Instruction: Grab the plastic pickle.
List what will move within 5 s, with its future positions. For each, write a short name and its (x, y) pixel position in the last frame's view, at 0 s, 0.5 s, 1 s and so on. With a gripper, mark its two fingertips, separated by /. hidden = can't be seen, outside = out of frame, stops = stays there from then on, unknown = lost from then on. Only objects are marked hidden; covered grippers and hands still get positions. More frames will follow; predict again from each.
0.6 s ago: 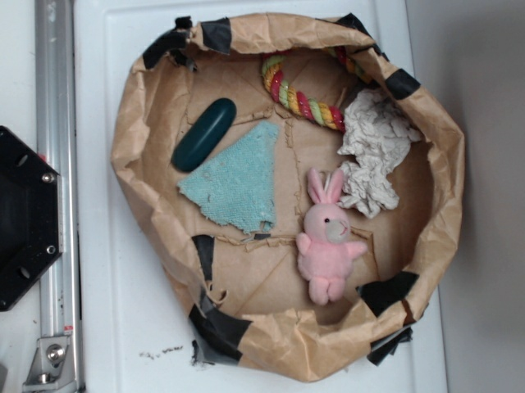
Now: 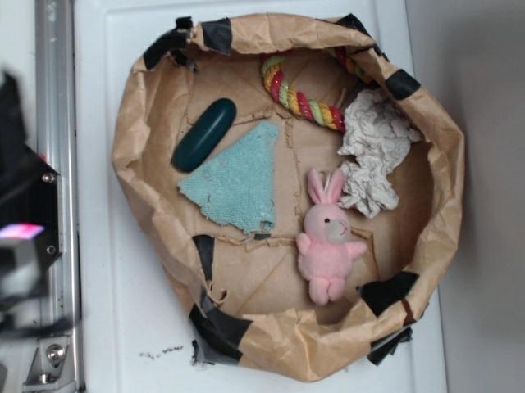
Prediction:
dark green plastic pickle: (203, 134) hidden hidden hidden hidden hidden hidden hidden hidden hidden (238, 146)
black robot gripper: outside outside (223, 179)/(197, 111) (225, 170)/(196, 109) (227, 162)/(196, 108) (228, 155)/(196, 107) (228, 154)/(197, 108) (218, 147)/(199, 120) (217, 147)/(200, 121) (221, 156)/(207, 126) (238, 165)/(223, 131)

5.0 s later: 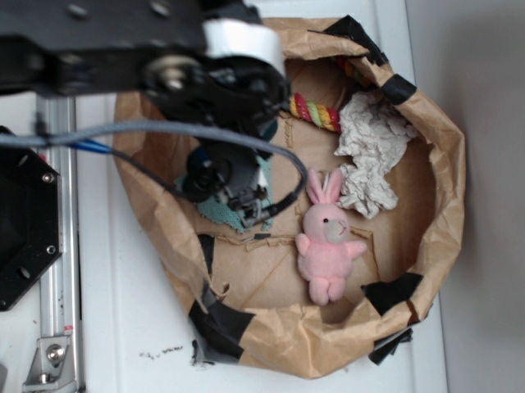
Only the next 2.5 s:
dark green plastic pickle: (238, 146) (235, 158) (231, 171) (229, 169) (226, 165) (226, 161)
black robot gripper: (238, 165)/(223, 131) (234, 178)/(217, 128) (230, 190)/(212, 124) (227, 190)/(208, 132) (230, 193)/(212, 138) (228, 180)/(215, 147)

